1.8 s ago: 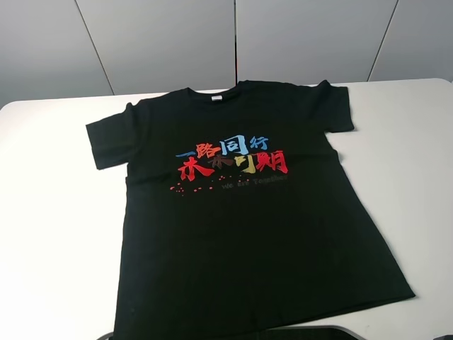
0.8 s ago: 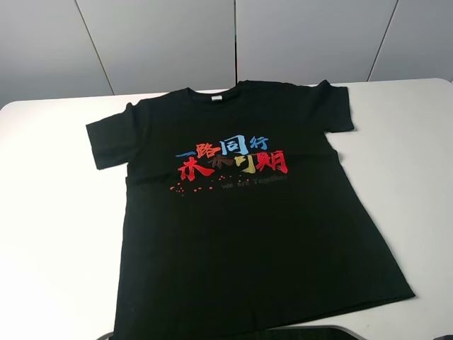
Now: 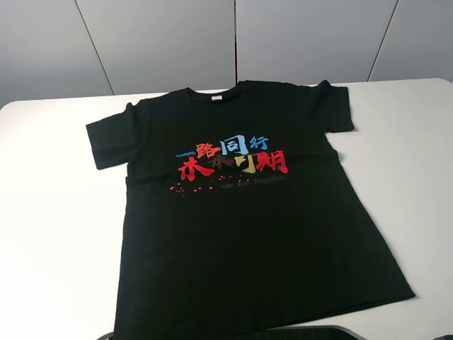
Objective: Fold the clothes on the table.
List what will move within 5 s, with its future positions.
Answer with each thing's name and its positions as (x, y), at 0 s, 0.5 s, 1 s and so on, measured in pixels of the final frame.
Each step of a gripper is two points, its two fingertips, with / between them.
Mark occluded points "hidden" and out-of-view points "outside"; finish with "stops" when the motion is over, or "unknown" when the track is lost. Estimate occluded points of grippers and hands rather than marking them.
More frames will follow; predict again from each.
left gripper: outside outside outside (105, 76)/(109, 70) (137, 136)/(141, 132) (145, 182)/(150, 179) (139, 191)/(144, 185) (135, 194)/(140, 183) (137, 203)/(142, 186) stops
right gripper: outside outside outside (352, 76)/(348, 72) (341, 130)/(336, 127) (349, 162)/(344, 161) (339, 171)/(336, 166) (326, 175)/(323, 166) (326, 176)/(323, 164) (326, 178)/(323, 167) (329, 176)/(326, 167)

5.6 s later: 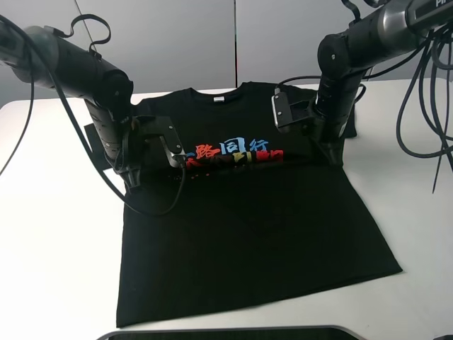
black printed T-shirt: (239, 198) (232, 112) (236, 95) (235, 142) (230, 149) (229, 135) (230, 132) (231, 132) (229, 133) (224, 134) (218, 135)
left gripper: (134, 193)/(137, 189) (139, 93)/(144, 90) (137, 93)/(142, 90) (119, 167)/(124, 164) (118, 176)/(122, 173) (128, 157)/(132, 154) (128, 139)/(139, 138) (110, 94)/(141, 97) (98, 76)/(138, 83) (100, 79)/(139, 85) (102, 81)/(141, 87)
right gripper: (335, 166)/(332, 164) (328, 67)/(324, 65) (325, 78)/(320, 75) (326, 149)/(322, 146) (318, 153)/(314, 149) (305, 134)/(301, 131) (298, 113)/(294, 104) (324, 72)/(306, 63) (361, 87)/(325, 88) (333, 108)/(303, 105) (304, 130)/(281, 123)

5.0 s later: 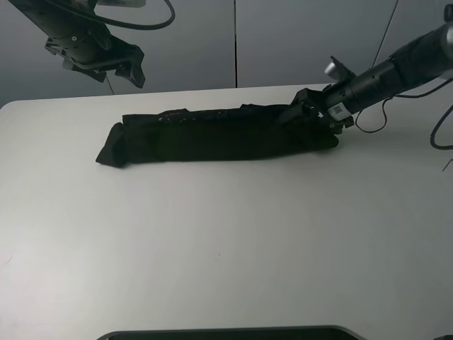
black printed T-shirt: (218, 135) (257, 139) (319, 140) (278, 131) (242, 143) (242, 142) (242, 142) (239, 142) (221, 149) (215, 151) (214, 151)
right gripper: (304, 130)/(281, 123) (336, 125)/(323, 120) (382, 114)/(379, 110) (294, 77)/(289, 72) (223, 136)/(217, 130) (218, 135)/(212, 129) (212, 134)/(207, 128) (196, 135)/(191, 129) (137, 147)/(132, 139) (134, 158)/(128, 149) (158, 143)/(151, 135)

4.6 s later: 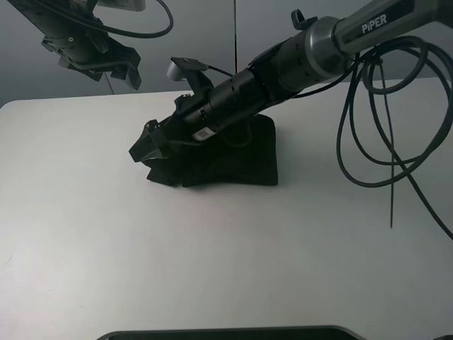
left gripper: (98, 81)/(137, 89) (98, 81)/(137, 89) (95, 82)/(134, 92) (94, 82)/(133, 92) (94, 81)/(132, 91) (94, 80)/(132, 90) (92, 80)/(131, 91) (89, 73)/(129, 85) (81, 52)/(124, 64) (74, 33)/(120, 45) outside
right gripper: (138, 161)/(131, 152) (165, 138)/(158, 129) (195, 147)/(189, 139) (181, 156)/(175, 150) (150, 165)/(143, 157) (118, 173)/(111, 165) (110, 172)/(103, 163) (136, 166)/(129, 157) (166, 126)/(157, 118) (192, 91)/(182, 83) outside

